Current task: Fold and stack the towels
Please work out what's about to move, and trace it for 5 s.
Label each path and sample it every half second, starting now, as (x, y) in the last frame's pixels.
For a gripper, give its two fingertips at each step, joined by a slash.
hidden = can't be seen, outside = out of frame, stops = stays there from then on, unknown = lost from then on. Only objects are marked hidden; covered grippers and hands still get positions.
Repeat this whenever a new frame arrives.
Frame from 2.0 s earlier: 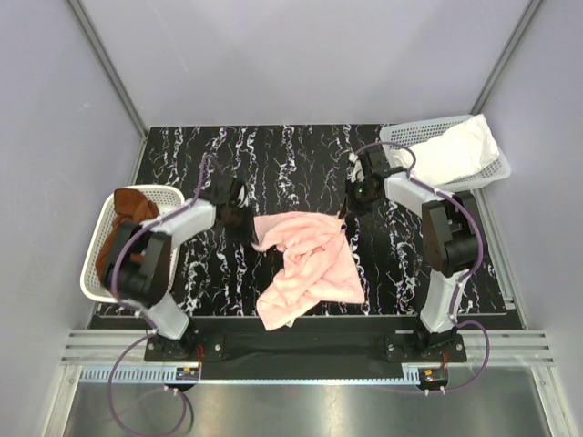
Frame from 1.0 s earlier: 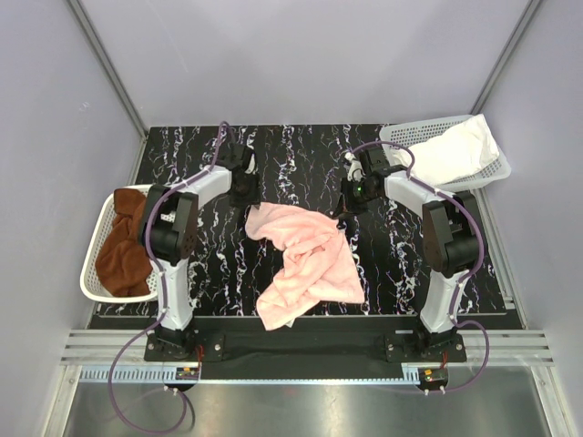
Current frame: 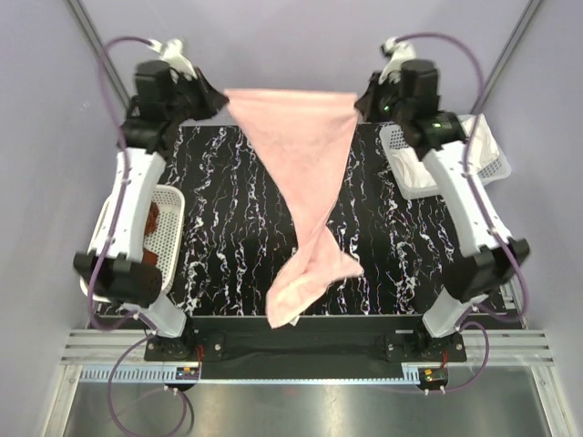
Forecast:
pink towel: (304, 187) (308, 199) (311, 212) (307, 205) (305, 195) (307, 202) (309, 209) (310, 215) (313, 224) stops
robot's left gripper: (228, 99)/(228, 99) (224, 127)/(224, 127) (198, 133)/(198, 133) (226, 60)/(226, 60) (246, 89)/(246, 89) (253, 121)/(253, 121) (261, 161)/(261, 161) (271, 199)/(271, 199) (271, 238)/(271, 238) (250, 243)/(261, 242) (252, 239)/(262, 237)
robot's right gripper: (357, 105)/(357, 105) (415, 142)/(415, 142) (426, 148)/(426, 148) (365, 58)/(365, 58) (347, 84)/(347, 84) (340, 127)/(340, 127) (351, 150)/(351, 150) (359, 183)/(359, 183) (363, 225)/(363, 225) (365, 241)/(372, 244) (359, 233)/(365, 237)

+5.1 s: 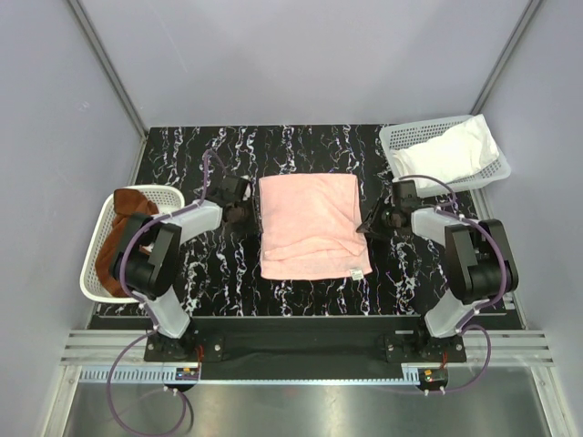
robot's left gripper: (255, 231)/(261, 230) (246, 223)/(256, 221) (264, 240)/(275, 239) (269, 246)/(278, 246) (269, 249)/(278, 250) (275, 252)/(275, 252) (272, 251)/(272, 251) (257, 270)/(267, 270) (262, 268)/(270, 268) (262, 263)/(262, 263) (260, 261)/(266, 261)
robot's right gripper: (358, 230)/(364, 233) (363, 224)/(373, 230) (359, 241)/(366, 248) (360, 245)/(363, 247) (362, 245)/(362, 245) (365, 242)/(365, 242) (370, 244)/(370, 244) (366, 257)/(370, 259) stops

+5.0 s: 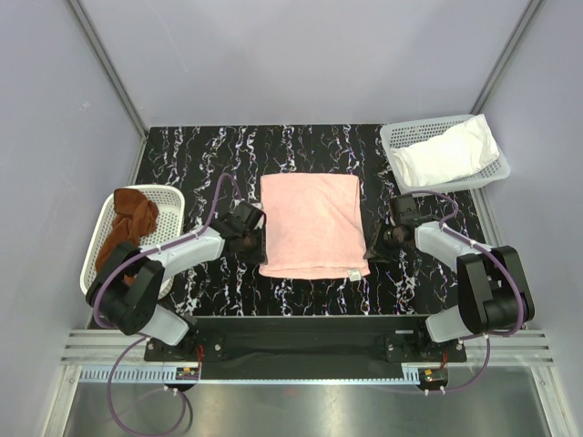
pink towel: (313, 227) (313, 227) (313, 227) (313, 227) (314, 230) (315, 239) (316, 241) (317, 249) (309, 232) stops
robot's left gripper: (260, 261)/(266, 261) (264, 261)/(264, 261) (265, 261)/(265, 261) (267, 256)/(267, 256) (265, 247)/(265, 247) (259, 268)/(259, 268) (261, 275)/(261, 275) (261, 285)/(261, 285) (261, 245)/(261, 245) (254, 243)/(255, 243) (252, 206)/(257, 205)
robot's right gripper: (365, 257)/(369, 259) (365, 257)/(368, 259) (368, 259)/(368, 259) (369, 255)/(369, 255) (371, 245)/(371, 245) (370, 270)/(370, 270) (374, 277)/(374, 277) (371, 281)/(371, 281) (352, 238)/(352, 238) (364, 249)/(364, 249) (371, 261)/(371, 261)

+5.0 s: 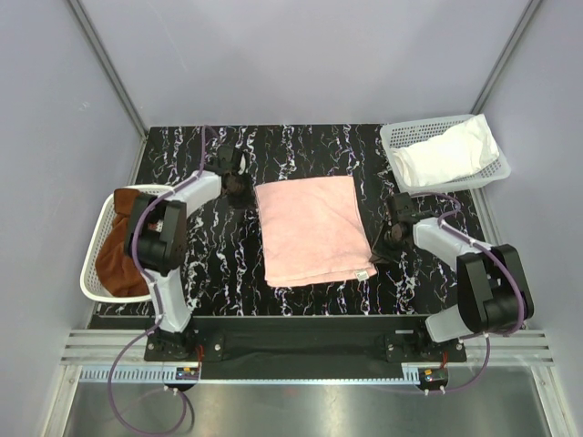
pink towel: (312, 232) (312, 230) (308, 220) (305, 222) (305, 223) (304, 224) (305, 225) (308, 235) (309, 239) stops
robot's left gripper: (252, 207)/(257, 206) (257, 191)/(261, 190) (252, 178)/(256, 177) (233, 219)/(246, 217) (247, 257)/(260, 255) (252, 261)/(254, 261) (256, 249)/(256, 249) (259, 262)/(259, 262) (254, 274)/(254, 274) (249, 279)/(249, 279) (248, 277)/(248, 277)
robot's right gripper: (371, 261)/(371, 261) (370, 256)/(370, 256) (364, 252)/(364, 252) (357, 255)/(357, 255) (355, 260)/(355, 260) (355, 261)/(355, 261) (360, 250)/(360, 250) (364, 259)/(364, 259) (366, 275)/(366, 275) (360, 293)/(360, 293) (362, 289)/(362, 289)

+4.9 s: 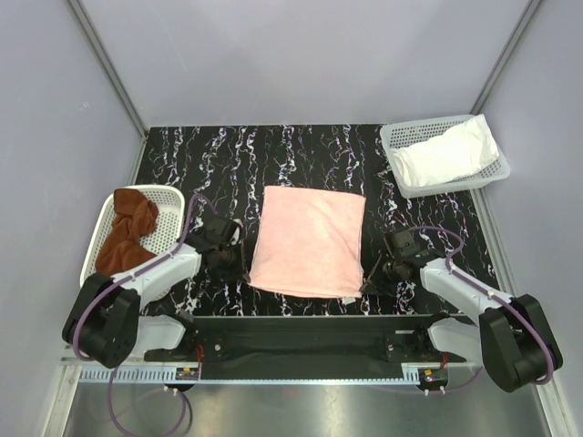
robot's left gripper: (248, 279)/(248, 279) (246, 285)/(254, 283) (257, 256)/(267, 255) (263, 273)/(272, 271) (252, 273)/(262, 272) (261, 269)/(271, 268) (261, 278)/(271, 276) (259, 277)/(270, 276) (257, 275)/(268, 274) (326, 269)/(335, 270) (336, 290)/(344, 293)
robot's right gripper: (362, 290)/(362, 290) (364, 289)/(369, 292) (357, 219)/(362, 222) (366, 199)/(370, 200) (365, 200)/(369, 202) (364, 203)/(368, 205) (362, 198)/(367, 201) stops

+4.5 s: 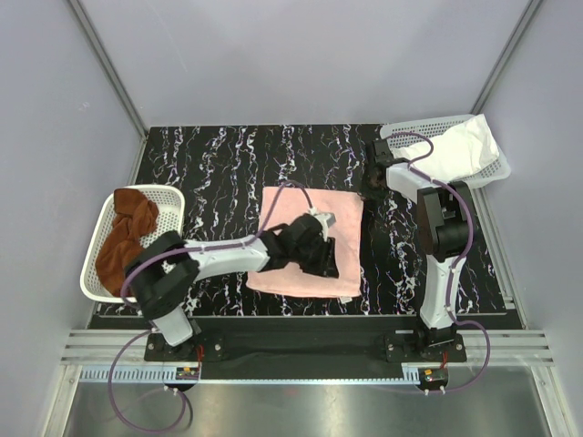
pink towel: (309, 243) (309, 243) (309, 243) (310, 243) (310, 243) (310, 243) (310, 243) (310, 243) (309, 242) (306, 238) (302, 221)
robot's left gripper: (329, 272)/(337, 274) (336, 291)/(344, 293) (337, 291)/(346, 294) (321, 246)/(332, 249) (262, 181)/(272, 182) (265, 183)/(275, 186) (262, 182)/(271, 187) (267, 188)/(268, 189) (267, 189)/(267, 189) (260, 184)/(260, 184) (251, 166)/(251, 166)
robot's right gripper: (363, 199)/(363, 199) (365, 198)/(365, 198) (366, 196)/(366, 196) (356, 188)/(365, 190) (359, 181)/(368, 181) (360, 185)/(367, 184) (360, 190)/(367, 189) (360, 192)/(366, 191) (358, 195)/(362, 194) (357, 189)/(357, 189) (354, 169)/(354, 169)

